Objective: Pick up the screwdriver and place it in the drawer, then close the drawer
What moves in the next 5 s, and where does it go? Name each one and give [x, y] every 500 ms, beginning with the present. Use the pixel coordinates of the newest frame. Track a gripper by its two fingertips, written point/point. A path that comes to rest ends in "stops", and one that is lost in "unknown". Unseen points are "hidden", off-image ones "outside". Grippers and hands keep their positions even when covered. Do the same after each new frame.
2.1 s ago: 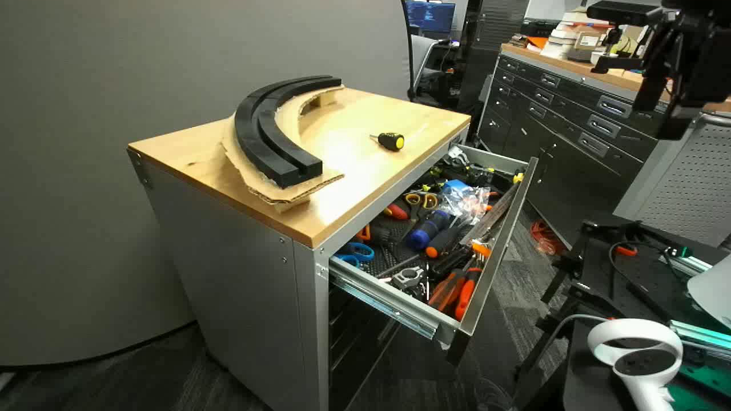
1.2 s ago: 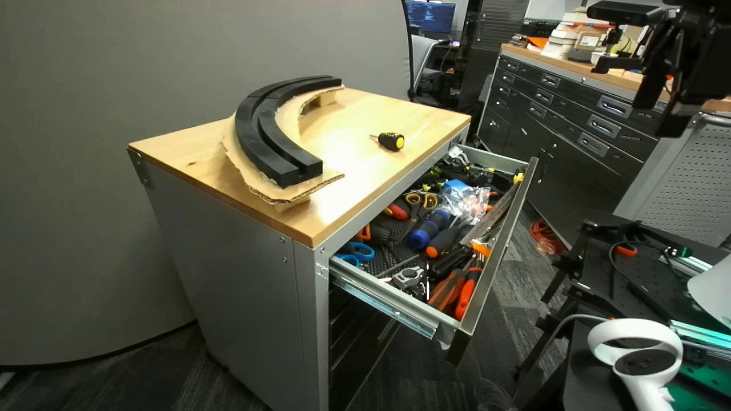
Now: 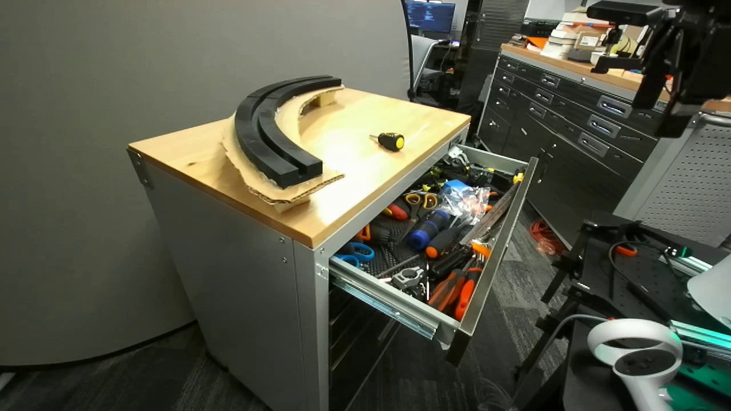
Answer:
gripper: [641, 109]/[664, 136] [641, 109]/[664, 136] [641, 109]/[664, 136] [641, 109]/[664, 136] [641, 109]/[664, 136] [641, 109]/[664, 136] [641, 109]/[664, 136] [641, 109]/[664, 136] [641, 109]/[664, 136] [632, 112]/[650, 138] [525, 124]/[515, 148]

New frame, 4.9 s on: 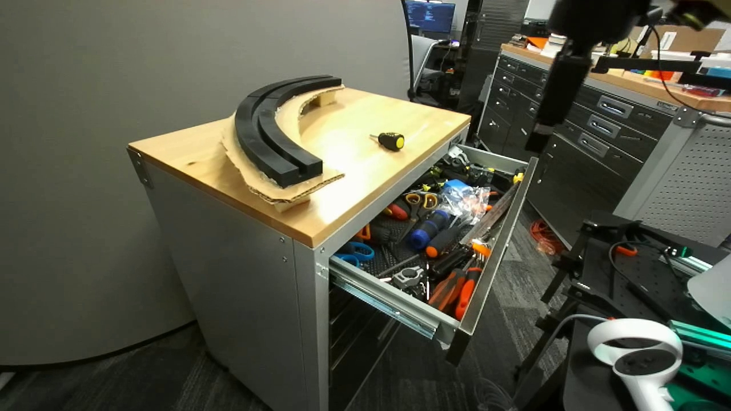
stubby black and yellow screwdriver: [389, 140] [389, 140] [389, 140] [389, 140] [391, 141] [402, 146] [435, 162] [461, 187] [465, 213] [466, 223] [463, 222]
gripper: [541, 125]/[534, 151] [454, 115]/[432, 135] [413, 123]/[389, 141] [395, 130]/[371, 150] [398, 133]/[384, 144] [400, 140]/[390, 147] [451, 157]/[442, 164] [469, 181]/[454, 196] [525, 187]/[514, 214] [552, 217]/[547, 229] [519, 242]/[519, 242]

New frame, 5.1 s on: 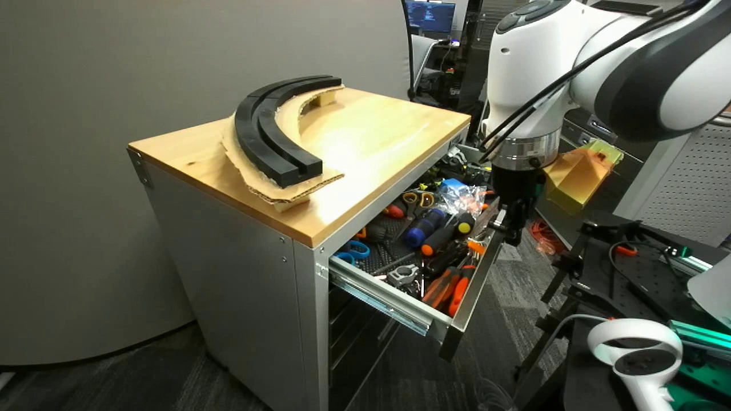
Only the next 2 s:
stubby black and yellow screwdriver: [463, 221] [428, 208] [402, 200] hidden hidden
metal tool drawer: [434, 235] [399, 222] [370, 212] [354, 205] [350, 204]
gripper: [513, 243]/[513, 243] [468, 230]/[467, 231] [423, 223]/[423, 223] [395, 226]/[395, 226] [399, 218]/[391, 227]

